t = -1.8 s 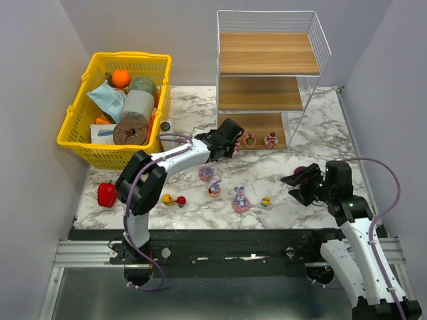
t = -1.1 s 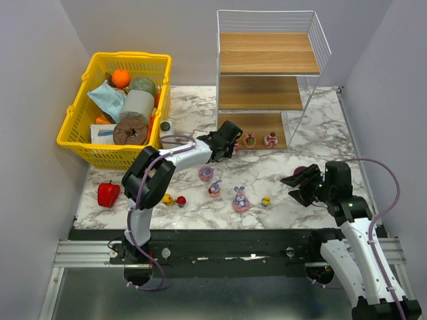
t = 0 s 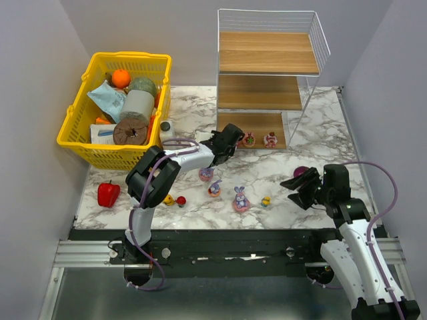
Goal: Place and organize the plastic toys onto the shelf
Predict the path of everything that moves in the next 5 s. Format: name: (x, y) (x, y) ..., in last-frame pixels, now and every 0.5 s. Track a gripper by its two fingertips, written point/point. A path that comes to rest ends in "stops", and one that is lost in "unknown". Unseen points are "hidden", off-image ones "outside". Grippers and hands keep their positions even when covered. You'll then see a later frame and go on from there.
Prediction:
small pink bear figurine: (236, 141) hidden hidden hidden hidden hidden hidden hidden (228, 139) stops
robot's left gripper: (231, 144)/(233, 136) (231, 143)/(232, 136) (227, 143)/(229, 135) (227, 142)/(229, 134) (228, 144)/(230, 133) (228, 144)/(230, 132) (226, 145)/(228, 132) (225, 144)/(227, 131) (220, 144)/(226, 135) (192, 151)/(201, 145) (188, 153)/(198, 151)
robot's right gripper: (282, 183)/(288, 195) (282, 184)/(288, 196) (282, 185)/(288, 196) (282, 185)/(288, 197) (281, 186)/(287, 198) (280, 188)/(286, 200) (279, 188)/(285, 199) (279, 187)/(285, 199) (277, 178)/(281, 182) (249, 153)/(252, 154) (241, 144)/(241, 144)

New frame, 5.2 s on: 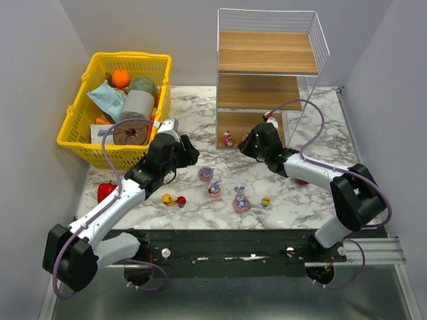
robot's right gripper: (239, 146)/(239, 146) (245, 167)/(259, 169) (235, 205)/(251, 199) (234, 207)/(250, 201) (231, 204)/(242, 200) (238, 189)/(250, 186) (260, 142)/(274, 142) (270, 120)/(285, 120) (274, 105)/(288, 107) (276, 97)/(290, 98) (276, 97)/(290, 99)

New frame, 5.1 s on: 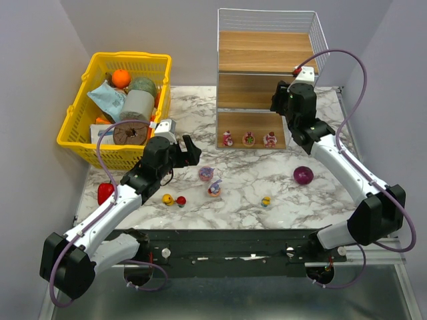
robot's right gripper: (276, 97)/(290, 98) (276, 96)/(290, 98) (276, 96)/(291, 98) (275, 97)/(293, 99) (274, 99)/(297, 102) (273, 96)/(298, 98) (237, 151)/(255, 141) (219, 199)/(232, 185) (212, 202)/(224, 188) (209, 198)/(221, 186) (208, 196)/(220, 185)

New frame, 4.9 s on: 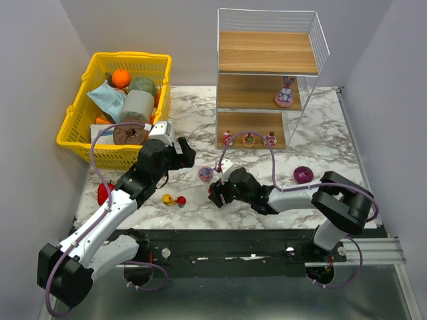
robot's right gripper: (209, 196)/(220, 186) (207, 195)/(217, 186) (208, 187)/(217, 181) (221, 146)/(234, 142) (253, 103)/(267, 104) (254, 102)/(267, 104) (254, 99)/(267, 101) (254, 97)/(266, 99) (254, 95)/(267, 98) (251, 93)/(270, 98) (248, 95)/(269, 99)

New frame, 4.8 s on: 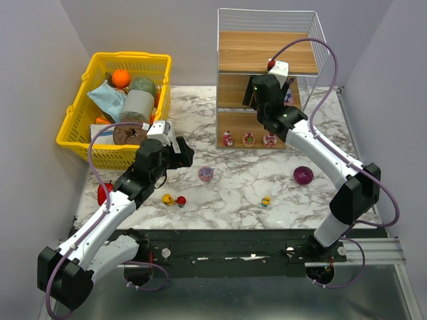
robot's left gripper: (171, 151)/(192, 150) (171, 151)/(192, 150) (169, 151)/(190, 150) (165, 150)/(186, 149) (157, 156)/(178, 154) (157, 168)/(178, 164) (152, 173)/(172, 170) stops
robot's right gripper: (251, 93)/(270, 98) (249, 97)/(271, 101) (253, 111)/(275, 112) (218, 165)/(237, 159) (198, 187)/(219, 182) (197, 183)/(217, 181) (192, 175)/(211, 175) (201, 173)/(210, 175) (216, 166)/(228, 166) (230, 128)/(244, 129) (229, 106)/(244, 106)

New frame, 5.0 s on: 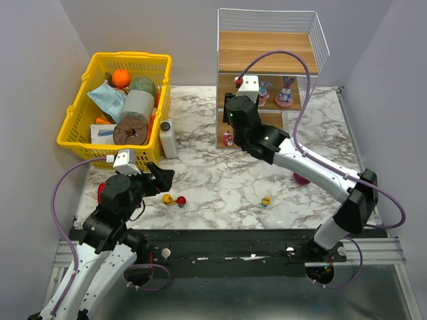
robot's right gripper: (229, 106)/(244, 106) (227, 103)/(240, 103) (228, 96)/(241, 97) (227, 94)/(240, 95) (228, 97)/(241, 98) (226, 97)/(244, 99) (224, 98)/(245, 100) (226, 99)/(248, 99) (242, 146)/(262, 143) (249, 193)/(267, 192) (260, 197)/(278, 201)

